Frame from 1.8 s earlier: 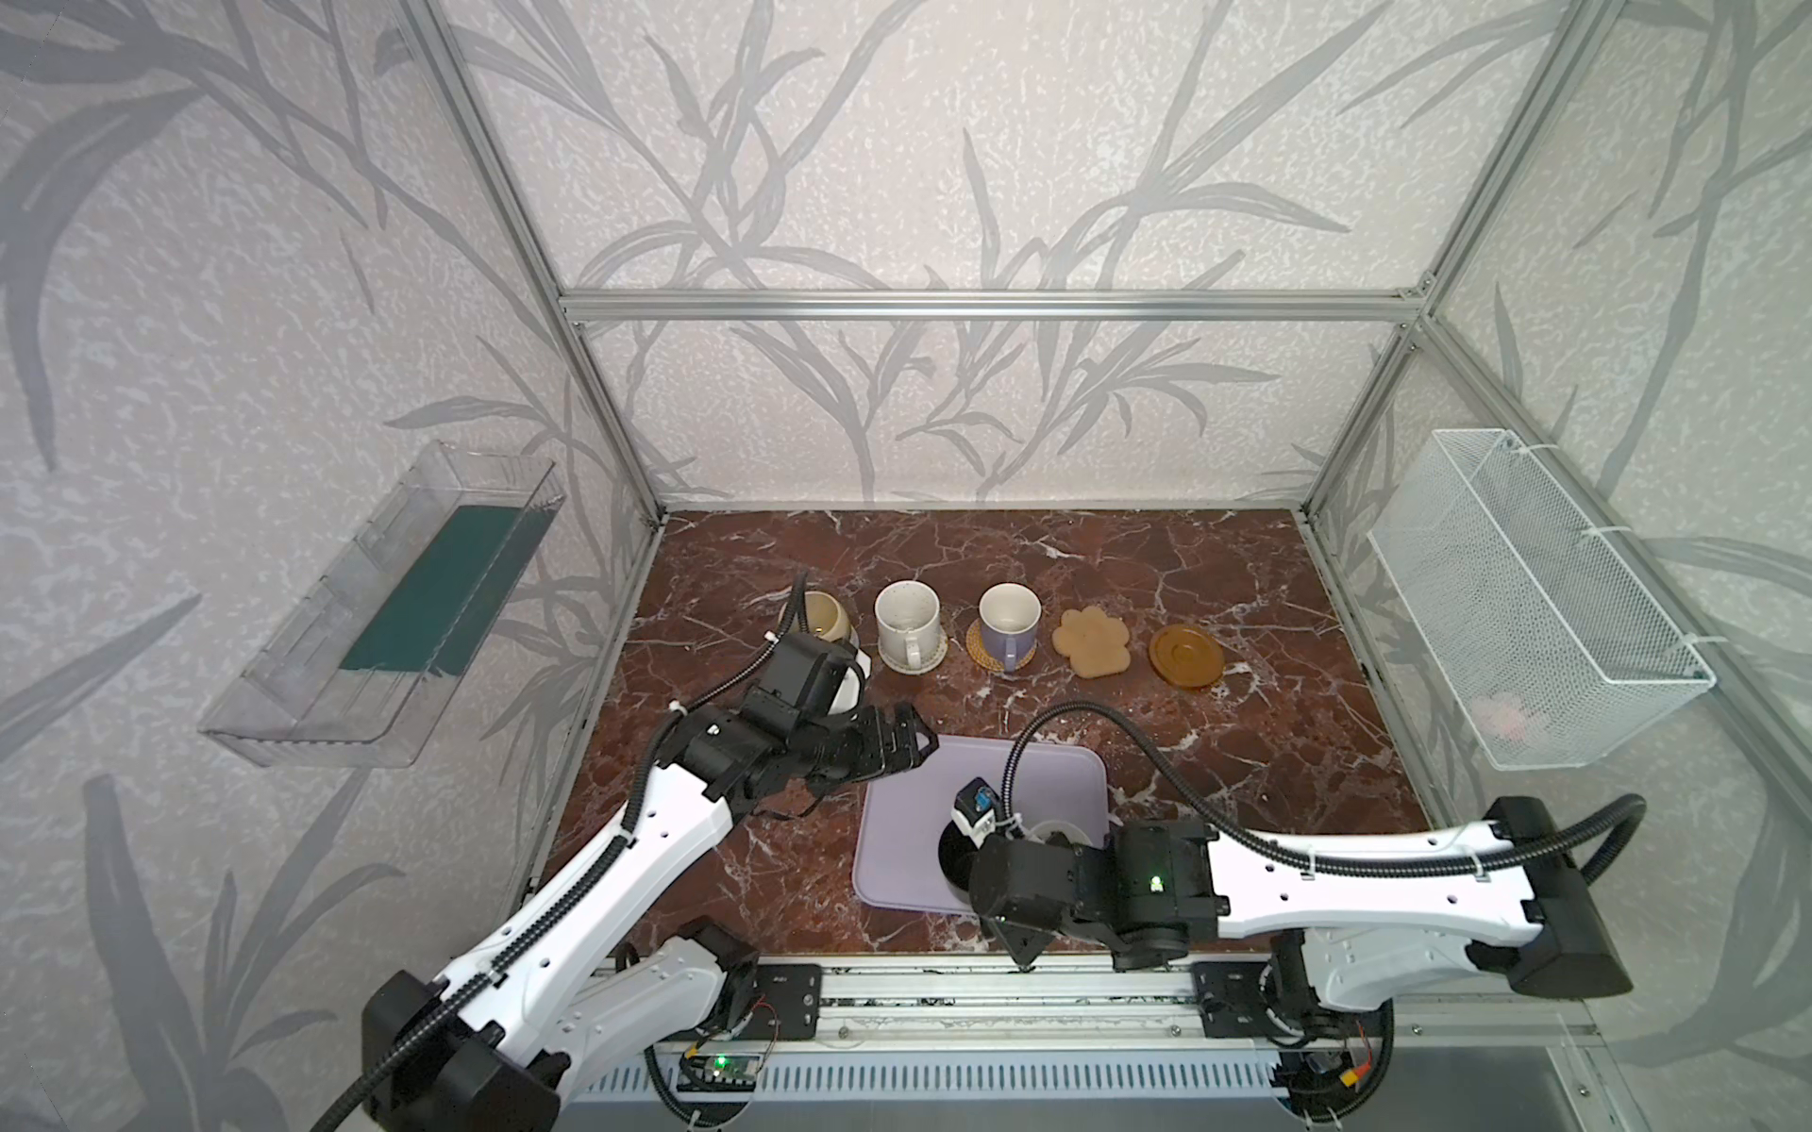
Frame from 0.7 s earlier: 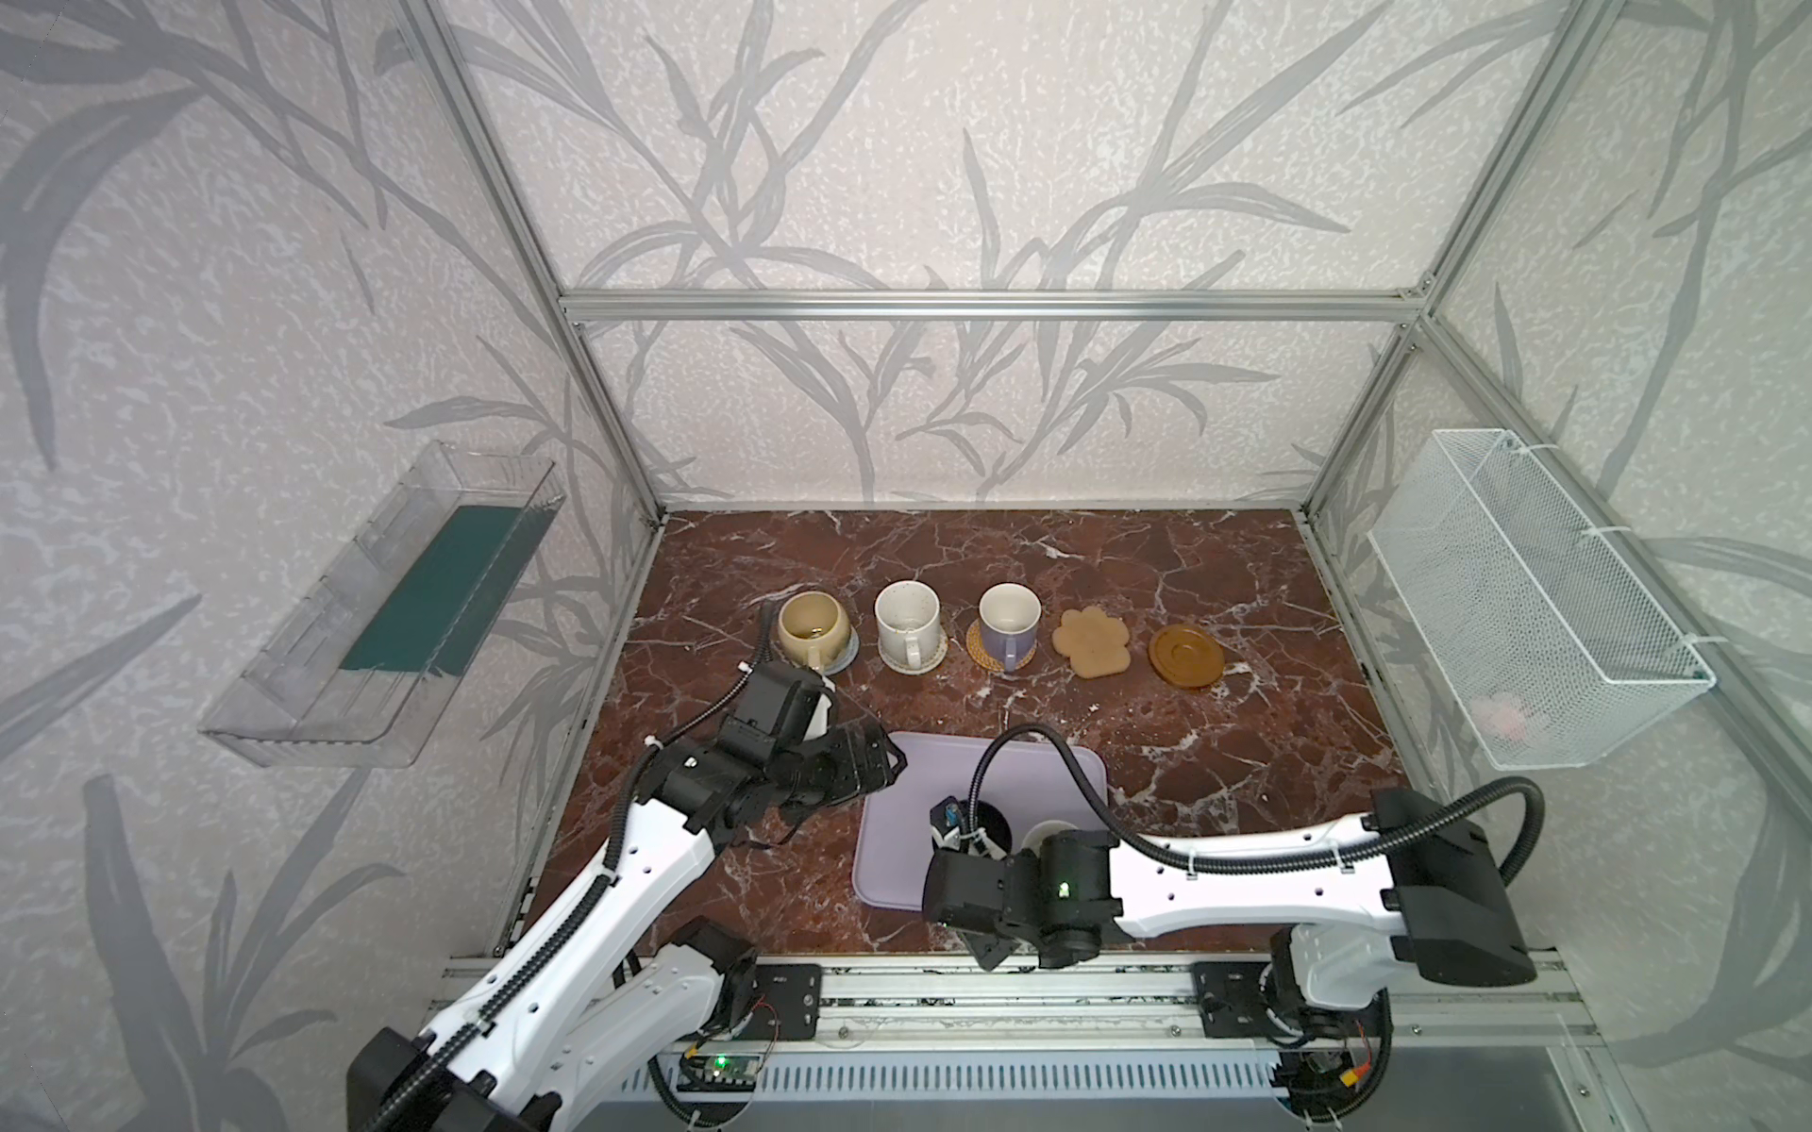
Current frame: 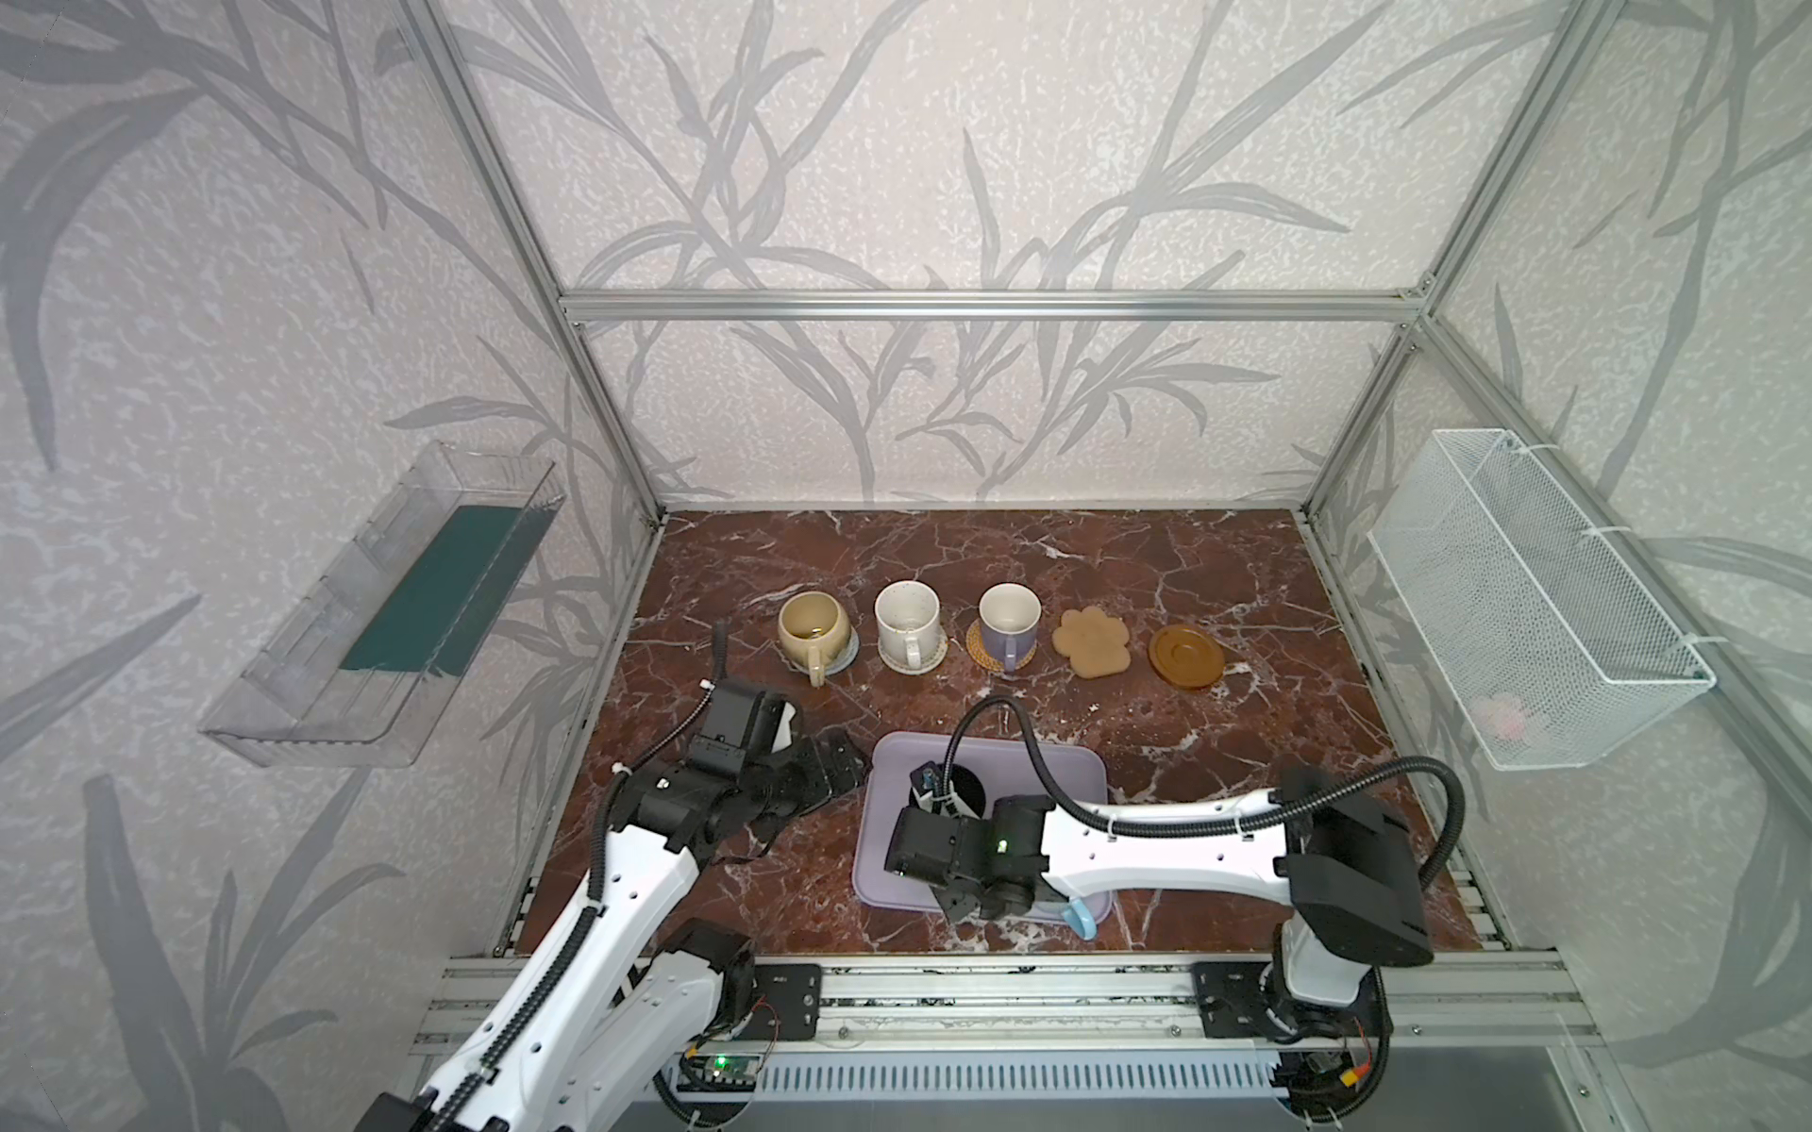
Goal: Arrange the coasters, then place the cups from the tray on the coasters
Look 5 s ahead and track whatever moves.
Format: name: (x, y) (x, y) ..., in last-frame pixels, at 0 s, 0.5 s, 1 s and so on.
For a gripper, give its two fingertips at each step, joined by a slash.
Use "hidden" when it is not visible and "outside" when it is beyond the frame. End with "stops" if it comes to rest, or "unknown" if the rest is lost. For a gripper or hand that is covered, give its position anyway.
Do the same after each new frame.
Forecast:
black mug: (954, 801) (946, 790) (934, 782) (925, 776) (921, 770) (947, 739) (1005, 689) (1079, 658) (1105, 645) (1110, 614) (1108, 602)
robot's left gripper: (810, 802)/(871, 765) (820, 818)/(875, 773) (818, 817)/(873, 772) (816, 818)/(871, 772) (826, 798)/(873, 754) (841, 758)/(878, 718) (879, 734)/(924, 700) (918, 690)/(970, 664) (976, 656)/(1035, 636) (1003, 638)/(1063, 618) (1009, 628)/(1069, 607)
robot's right gripper: (949, 869)/(973, 854) (948, 853)/(968, 841) (938, 838)/(956, 826) (940, 834)/(950, 826) (941, 827)/(952, 819) (969, 798)/(980, 790) (1012, 744)/(1025, 738) (1092, 707)/(1104, 704) (1114, 697)/(1127, 695) (1109, 658)/(1121, 657) (1100, 635)/(1111, 635)

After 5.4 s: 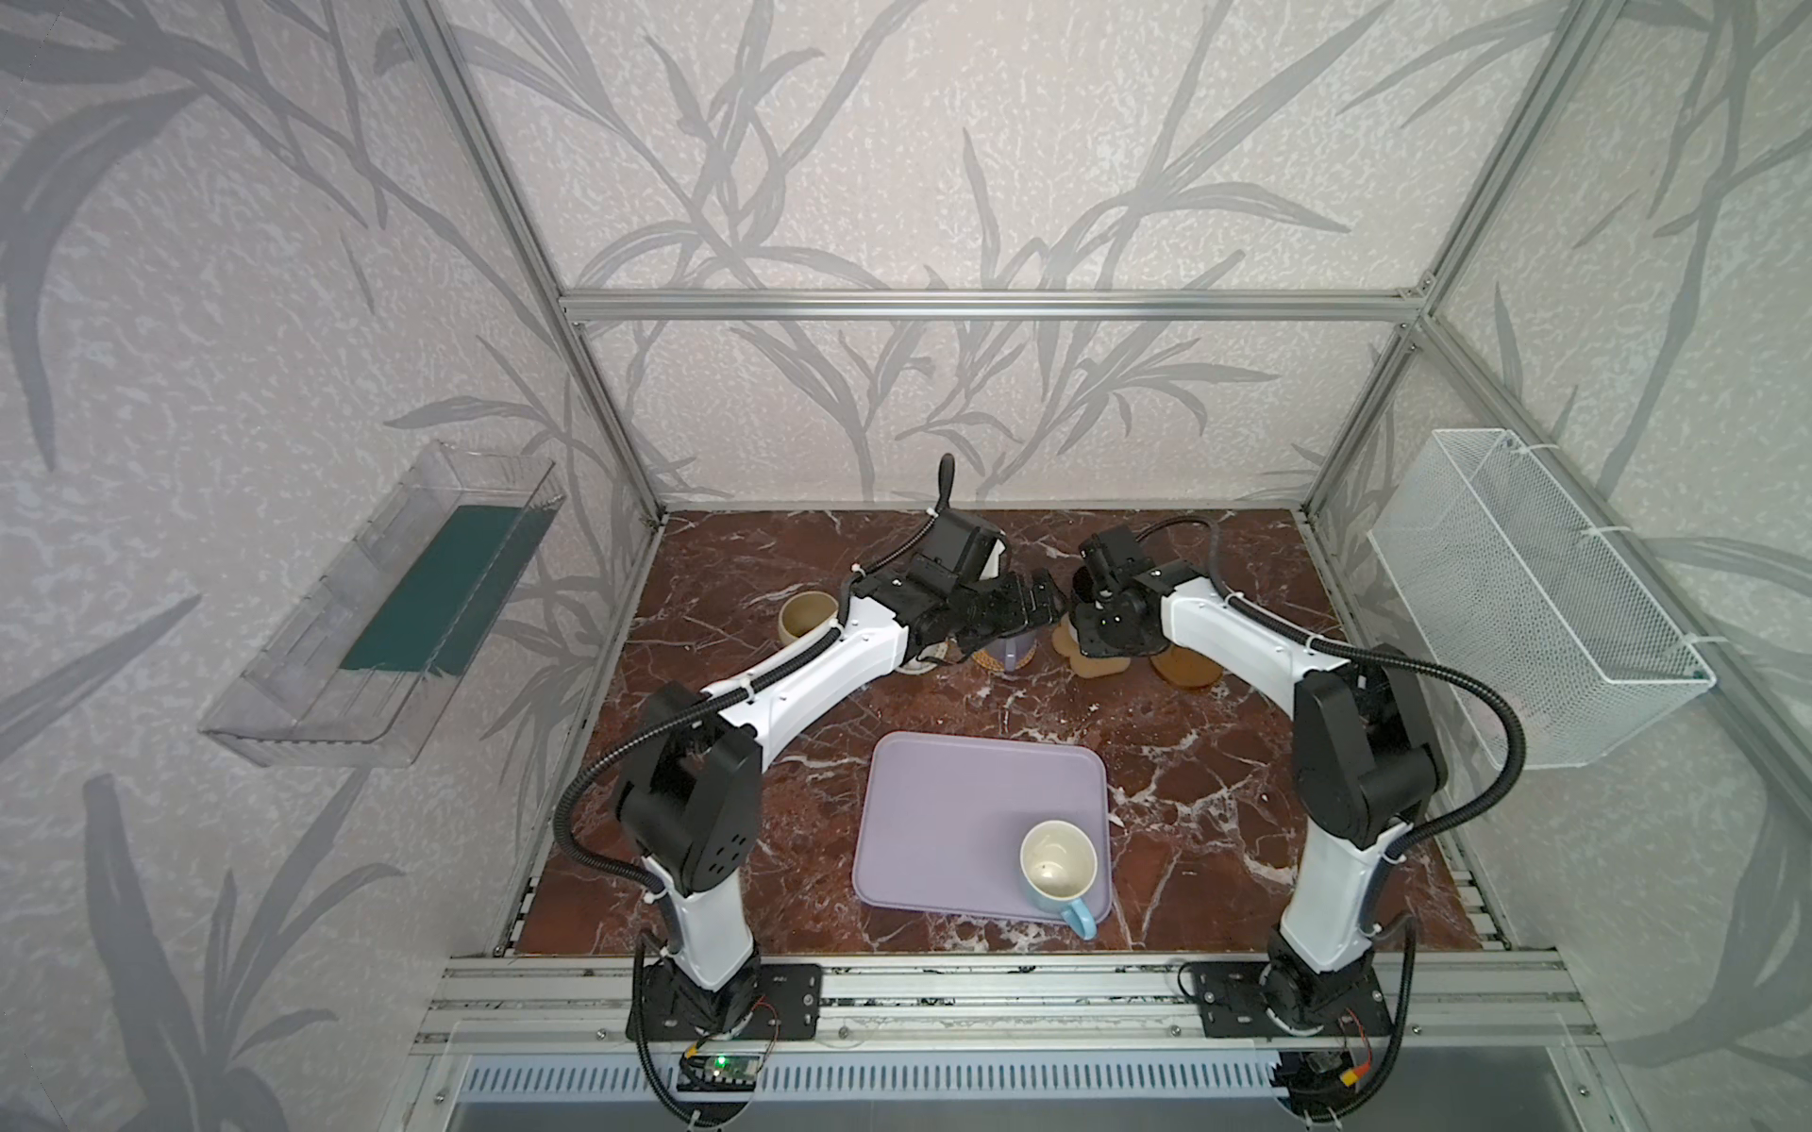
robot's left gripper: (1010, 627)/(1070, 605) (1012, 625)/(1071, 603) (1010, 629)/(1070, 607) (1003, 642)/(1063, 620) (985, 640)/(1045, 620) (952, 688)/(1014, 673) (917, 738)/(979, 722) (914, 768)/(974, 747) (913, 792)/(971, 767) (911, 817)/(966, 785) (917, 815)/(970, 781)
robot's right gripper: (1097, 640)/(1108, 640) (1098, 653)/(1109, 652) (1094, 656)/(1104, 655) (1075, 658)/(1122, 657) (1094, 642)/(1167, 639) (1100, 694)/(1168, 679) (1077, 827)/(1135, 791) (1060, 919)/(1111, 863) (1049, 928)/(1095, 882) (1052, 919)/(1087, 888) (1057, 916)/(1083, 895)

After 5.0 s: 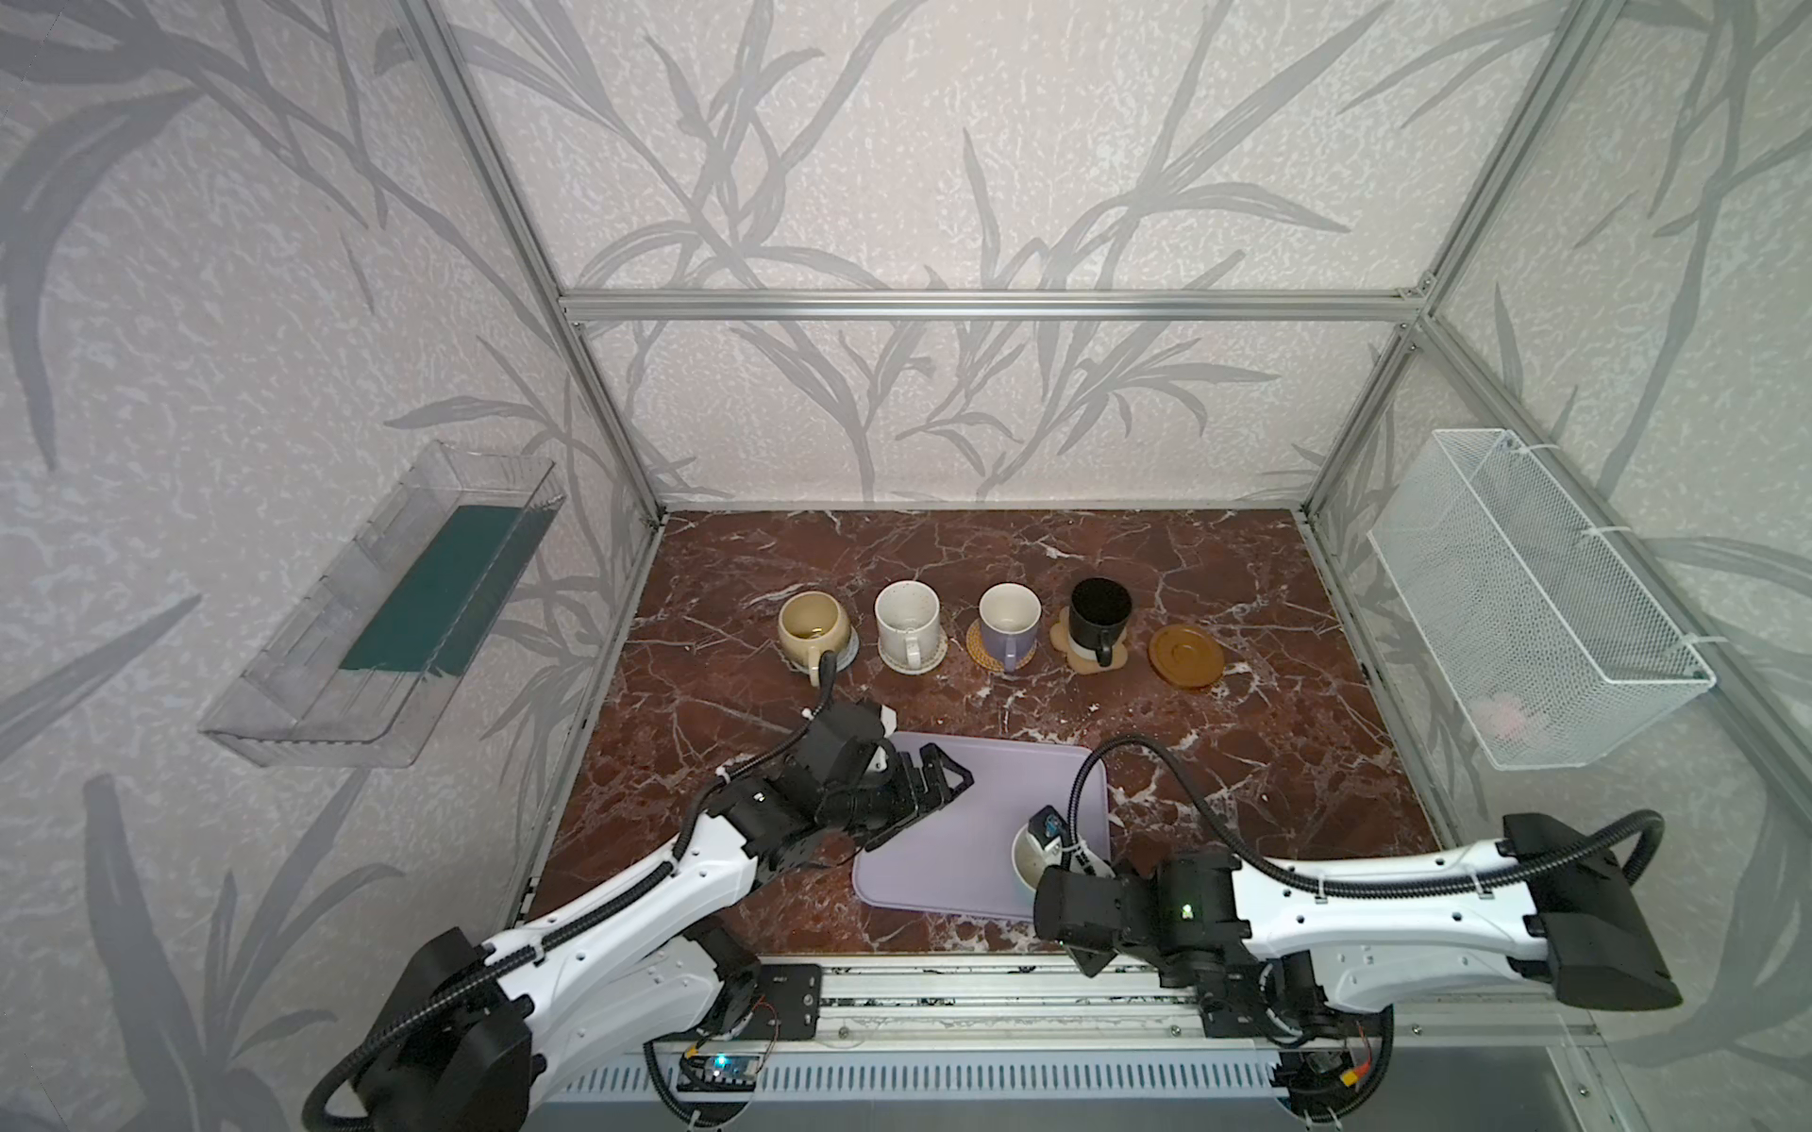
light blue mug: (1050, 860) (1048, 860) (1048, 857) (1049, 845) (1052, 830) (1059, 806) (1073, 769) (1106, 739) (1142, 714) (1174, 678) (1198, 643)
robot's left gripper: (918, 815)/(971, 781) (920, 816)/(973, 782) (928, 808)/(979, 774) (932, 805)/(981, 772) (941, 798)/(988, 765) (949, 773)/(998, 745) (947, 747)/(1003, 725) (976, 716)/(1036, 699) (1019, 681)/(1085, 671) (1056, 667)/(1122, 655) (1090, 637)/(1156, 624)
robot's right gripper: (1057, 917)/(1083, 895) (1061, 915)/(1078, 901) (1063, 910)/(1073, 902) (1063, 901)/(1073, 893) (1058, 887)/(1069, 880) (1062, 854)/(1073, 849) (1076, 819)/(1087, 815) (1110, 787)/(1121, 784) (1147, 753)/(1158, 752) (1179, 718)/(1190, 719) (1194, 680)/(1205, 681)

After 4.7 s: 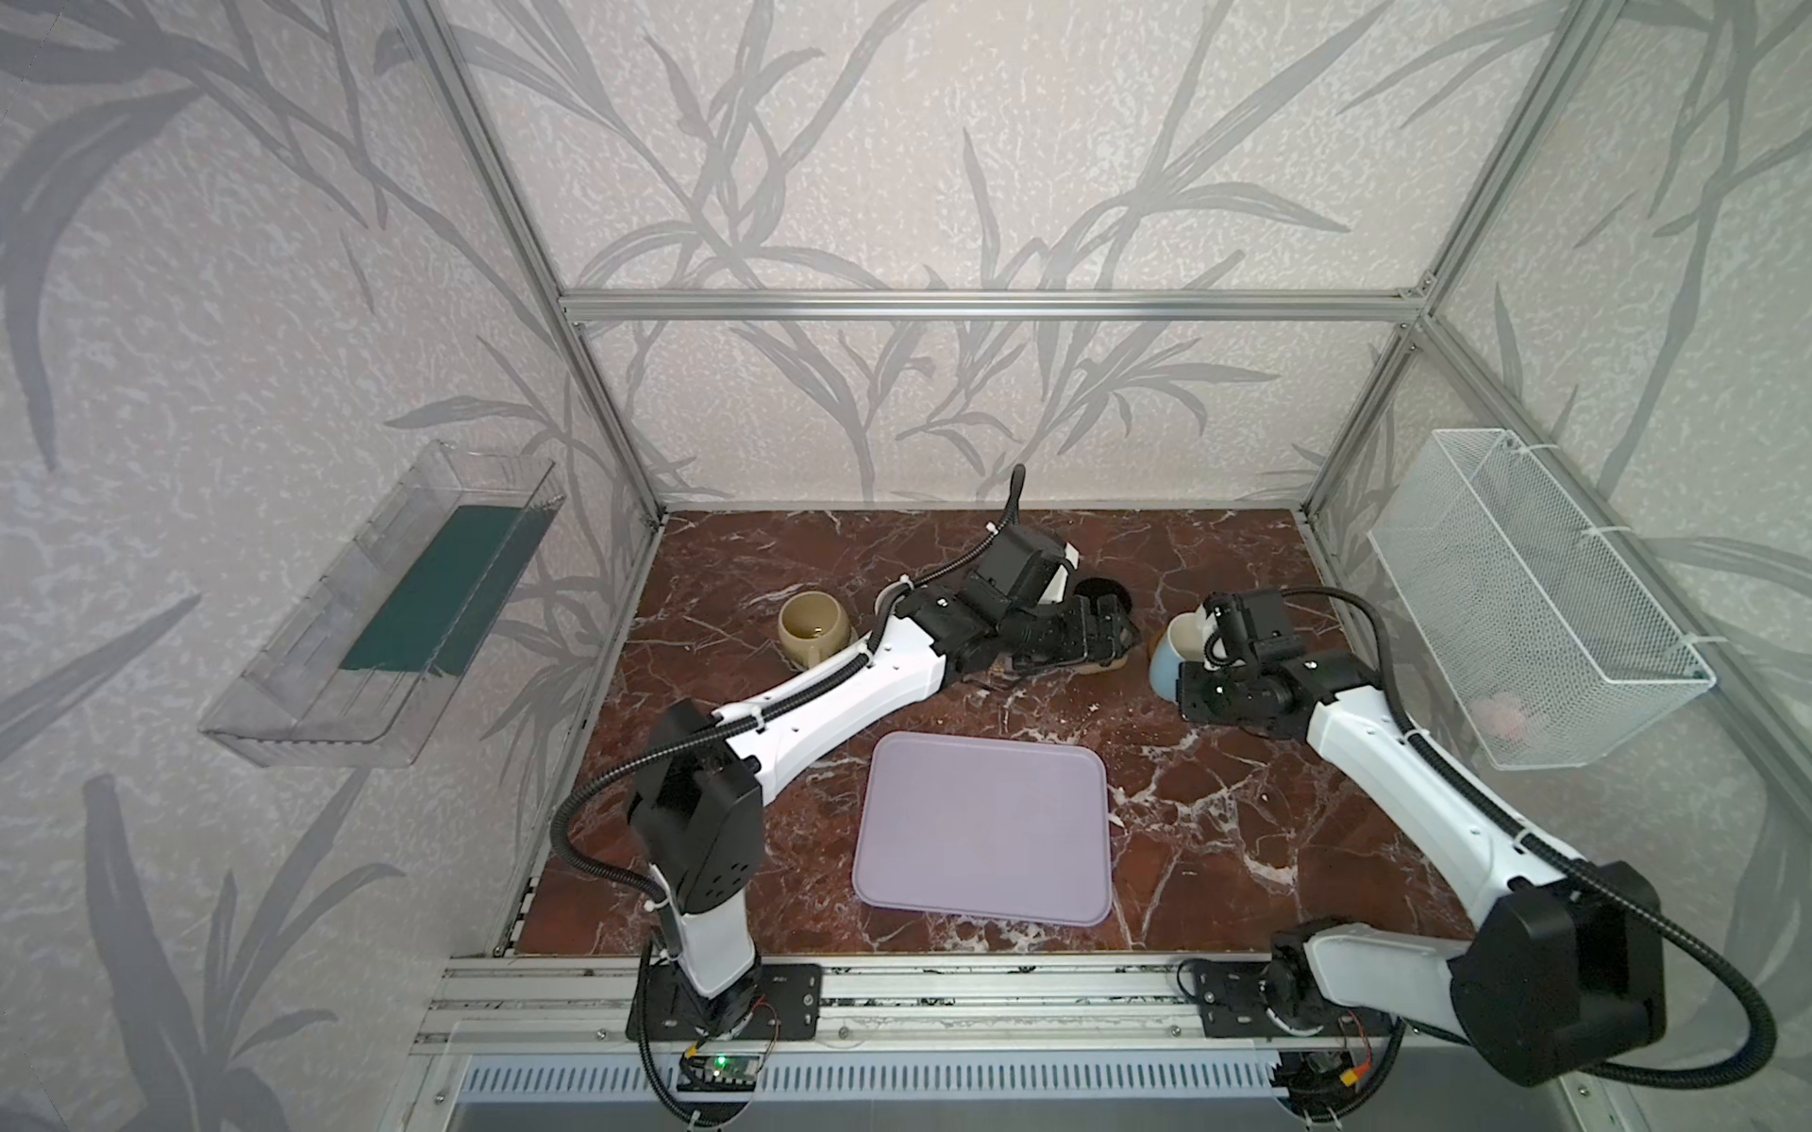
light blue mug: (1186, 659) (1201, 633) (1204, 617) (1200, 619) stops
robot's left gripper: (1074, 652)/(1141, 639) (1088, 638)/(1154, 625) (1092, 626)/(1159, 615) (1093, 633)/(1159, 622) (1094, 633)/(1160, 621) (1094, 633)/(1160, 622) (1079, 647)/(1144, 639) (969, 648)/(1031, 644) (817, 668)/(891, 672) (716, 659)/(792, 649) (708, 678)/(777, 668)
robot's right gripper: (1183, 697)/(1194, 698) (1196, 663)/(1207, 665) (1197, 649)/(1208, 650) (1193, 654)/(1203, 655) (1191, 661)/(1202, 661) (1188, 665)/(1204, 667) (1177, 662)/(1226, 666) (1184, 668)/(1257, 681) (1195, 692)/(1263, 703) (1194, 683)/(1265, 683) (1184, 672)/(1254, 668)

